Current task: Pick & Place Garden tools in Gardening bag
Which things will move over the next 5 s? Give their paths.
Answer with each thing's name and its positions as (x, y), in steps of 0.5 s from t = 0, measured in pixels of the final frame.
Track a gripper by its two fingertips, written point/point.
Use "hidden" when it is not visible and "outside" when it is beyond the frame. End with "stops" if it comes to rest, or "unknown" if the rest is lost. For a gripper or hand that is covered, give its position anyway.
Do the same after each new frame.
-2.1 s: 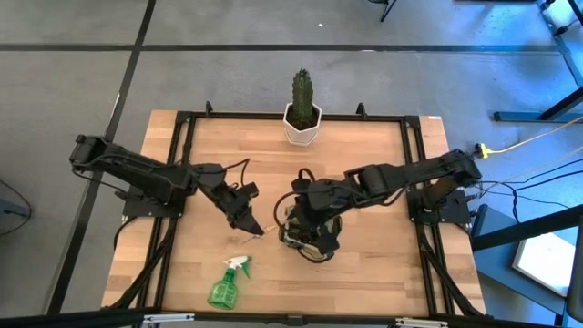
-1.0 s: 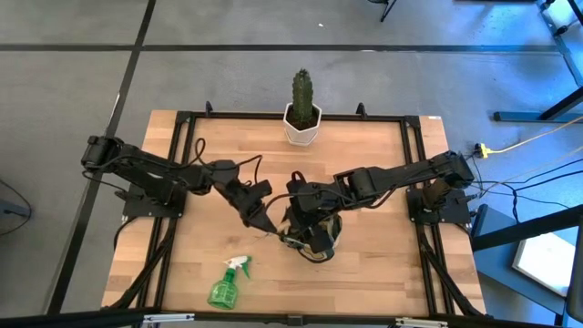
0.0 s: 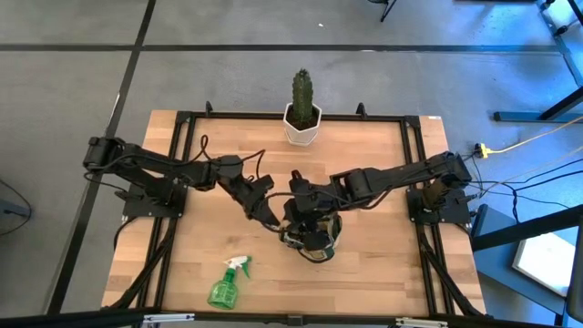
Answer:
wooden-handled trowel: (271, 231) (271, 231) (272, 210) (290, 182) (295, 176) (296, 176) (296, 177) (296, 179) (297, 193) (297, 223) (312, 244)
robot's left gripper: (279, 224)/(280, 223) (290, 175)/(288, 175) (272, 164)/(272, 165) (270, 176)/(270, 180) (275, 172)/(274, 177) (293, 168)/(291, 173) (293, 167)/(292, 172) (299, 167)/(298, 170) (299, 172)/(299, 172) (300, 200)/(300, 200) (315, 243)/(315, 243)
robot's right gripper: (287, 228)/(286, 223) (288, 232)/(287, 227) (287, 220)/(287, 215) (301, 200)/(300, 197) (302, 194)/(302, 192) (303, 197)/(302, 195) (303, 198)/(302, 196) (303, 199)/(302, 196) (303, 201)/(302, 198) (315, 222)/(310, 211) (330, 234)/(329, 226)

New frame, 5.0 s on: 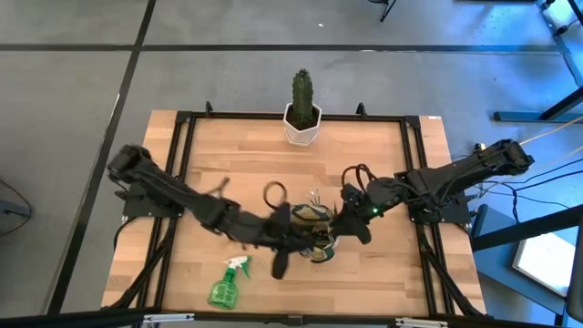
wooden-handled trowel: (312, 244) (314, 242) (310, 239) (307, 237) (306, 235) (306, 230) (306, 225) (305, 220) (300, 213) stops
robot's left gripper: (315, 243)/(315, 243) (321, 231)/(321, 231) (316, 227)/(316, 227) (312, 227)/(312, 227) (311, 225)/(312, 225) (312, 220)/(312, 220) (319, 219)/(319, 219) (320, 218)/(320, 218) (314, 214)/(314, 214) (313, 215)/(313, 215) (307, 228)/(307, 228)
robot's right gripper: (330, 234)/(329, 226) (341, 258)/(338, 246) (328, 264)/(325, 252) (322, 259)/(320, 247) (318, 257)/(317, 245) (319, 252)/(318, 244) (319, 246)/(319, 246) (320, 247)/(320, 247) (318, 242)/(318, 242) stops

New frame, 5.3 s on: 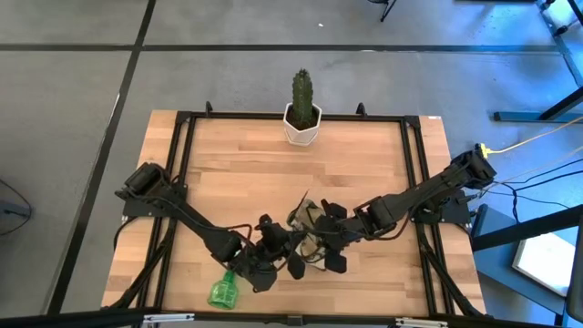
wooden-handled trowel: (296, 213) (295, 220) (293, 228) (291, 231) (291, 232) (291, 233) stops
canvas gardening bag: (312, 234) (312, 239) (313, 244) (312, 246) (312, 248) (312, 250) stops
robot's left gripper: (307, 231)/(307, 232) (316, 236)/(316, 236) (327, 248)/(327, 248) (321, 250)/(321, 250) (319, 250)/(319, 250) (321, 252)/(321, 252) (323, 256)/(325, 260) (320, 253)/(324, 260) (316, 242)/(320, 249) (307, 244)/(311, 251) (266, 259)/(268, 262)
robot's right gripper: (318, 245)/(318, 245) (320, 262)/(320, 262) (320, 260)/(320, 260) (324, 255)/(324, 255) (322, 258)/(322, 258) (324, 269)/(323, 261) (325, 273)/(323, 257) (327, 272)/(324, 256) (328, 266)/(324, 250) (335, 275)/(329, 259) (345, 260)/(342, 243)

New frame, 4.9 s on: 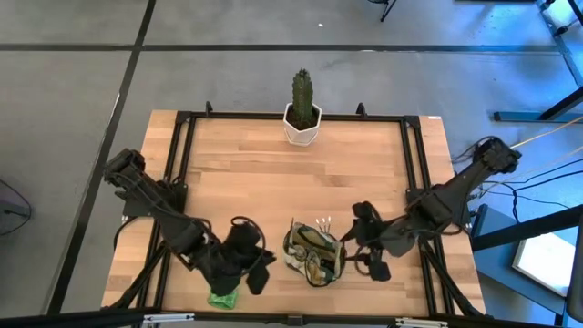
green spray bottle: (228, 284) (228, 284) (228, 284) (228, 285) (229, 285) (240, 273) (253, 257) (269, 250) (282, 251) (288, 249) (288, 250)
robot's left gripper: (277, 254)/(279, 257) (227, 266)/(231, 271) (225, 268)/(238, 275) (223, 276)/(239, 284) (224, 275)/(239, 283) (231, 277)/(238, 282) (256, 250)/(262, 255) (283, 230)/(283, 236) (302, 243)/(292, 245) (308, 245)/(299, 244) (306, 246)/(297, 246)
robot's right gripper: (343, 261)/(339, 243) (349, 270)/(344, 254) (354, 277)/(348, 261) (356, 279)/(350, 263) (355, 278)/(349, 262) (359, 284)/(352, 268) (364, 294)/(354, 279) (348, 276)/(342, 262) (338, 242)/(329, 228) (343, 231)/(331, 217) (321, 234)/(312, 219)

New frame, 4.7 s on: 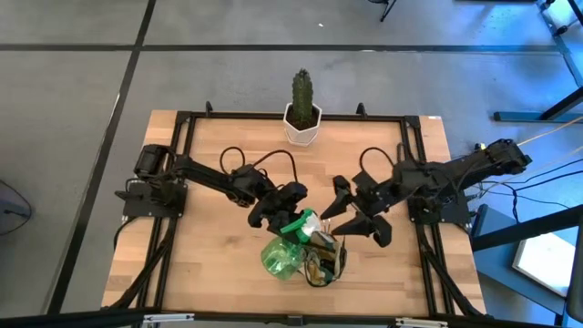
green spray bottle: (290, 247) (288, 251) (288, 253) (285, 255) (287, 254) (288, 252) (287, 251) (286, 253) (289, 254) (298, 254) (308, 250)
robot's left gripper: (308, 243)/(299, 242) (306, 247)/(297, 247) (304, 252)/(295, 251) (302, 253)/(293, 253) (304, 252)/(295, 251) (306, 249)/(297, 249) (306, 247)/(297, 246) (306, 247)/(298, 246) (306, 248)/(297, 246) (314, 240)/(300, 238) (319, 217)/(309, 215)
robot's right gripper: (333, 232)/(322, 218) (318, 234)/(309, 219) (318, 230)/(309, 215) (313, 229)/(305, 216) (315, 234)/(305, 222) (314, 238)/(303, 227) (310, 244)/(299, 232) (305, 242)/(300, 236) (303, 239)/(299, 235) (313, 236)/(310, 232) (322, 242)/(320, 238)

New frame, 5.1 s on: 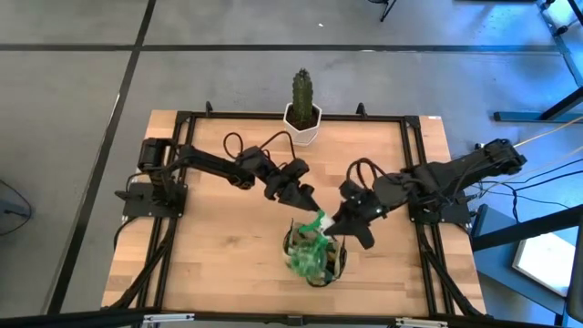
wooden-handled trowel: (290, 237) (290, 237) (290, 237) (289, 239) (294, 238) (297, 237) (302, 228) (307, 220) (310, 223) stops
green spray bottle: (311, 249) (315, 219) (313, 222) (324, 239) (335, 251) (336, 248) (326, 241) (326, 244) hidden hidden hidden
robot's left gripper: (319, 212)/(310, 211) (319, 204)/(312, 203) (319, 211)/(312, 210) (319, 213)/(311, 213) (319, 214)/(311, 214) (319, 214)/(311, 214) (321, 212)/(313, 212) (320, 215)/(313, 216) (321, 218)/(317, 219) (320, 225)/(318, 226) (283, 235)/(283, 236)
robot's right gripper: (324, 236)/(323, 232) (330, 208)/(333, 205) (331, 220)/(334, 217) (346, 235)/(347, 233) (356, 240)/(357, 237) (349, 239)/(351, 237) (344, 243)/(345, 240) (347, 243)/(348, 240) (343, 245)/(343, 242) (340, 251)/(340, 247) (339, 250)/(339, 247)

